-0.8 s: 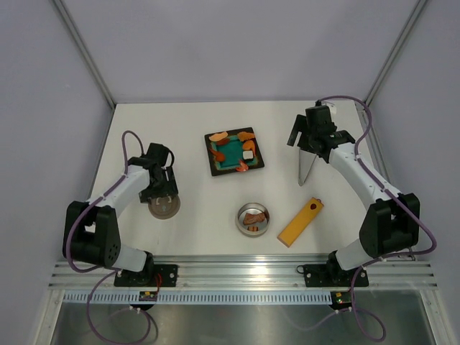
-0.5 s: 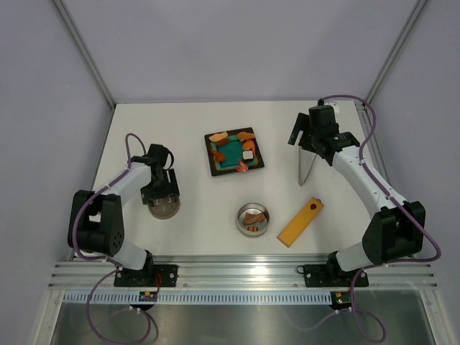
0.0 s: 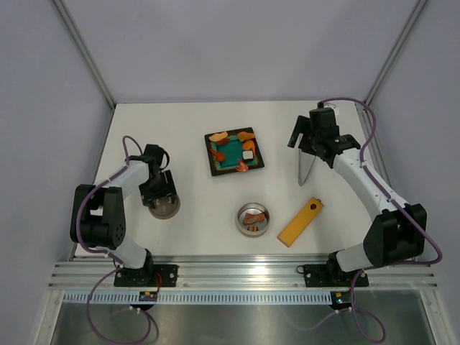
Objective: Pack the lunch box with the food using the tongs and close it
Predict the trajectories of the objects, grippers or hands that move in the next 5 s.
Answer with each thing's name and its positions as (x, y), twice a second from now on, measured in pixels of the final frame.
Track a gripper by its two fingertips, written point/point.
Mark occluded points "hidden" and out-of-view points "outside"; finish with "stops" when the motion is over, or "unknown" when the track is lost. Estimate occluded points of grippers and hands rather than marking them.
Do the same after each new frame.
round brown lid: (164, 205) (166, 195) (186, 188) (231, 194) (253, 214) stops
robot's left gripper: (156, 207)/(173, 201) (158, 205)/(171, 201) (175, 184)/(190, 183) (229, 193)/(243, 199) (248, 210)/(260, 218) (249, 213)/(260, 222) (249, 213)/(260, 221) (247, 214)/(258, 223) (243, 209)/(264, 225) (225, 178)/(249, 189) (203, 173)/(229, 177)
robot's right gripper: (292, 142)/(313, 149) (292, 144)/(314, 151) (295, 144)/(316, 151) (303, 148)/(326, 156) (312, 148)/(335, 157) (312, 151)/(336, 160) (312, 151)/(336, 160) (312, 151)/(335, 161) (309, 152)/(333, 161) (299, 163)/(322, 169) (255, 199)/(277, 196)

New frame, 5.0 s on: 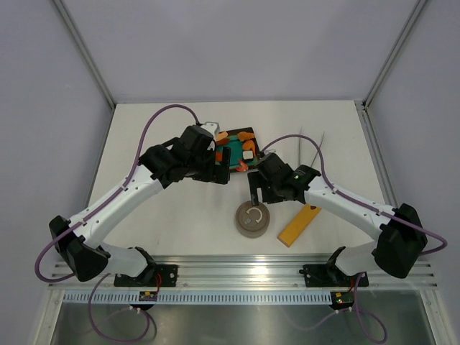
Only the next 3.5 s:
robot's left gripper: (203, 173)/(229, 177) (199, 171)/(225, 173) (197, 166)/(223, 167) (197, 169)/(222, 169) stops
robot's right gripper: (253, 201)/(276, 197) (242, 209)/(259, 206) (238, 202)/(256, 199) (244, 211)/(260, 208) (243, 208)/(260, 206) (256, 184)/(282, 186) (273, 166)/(300, 174) (273, 166)/(300, 173)

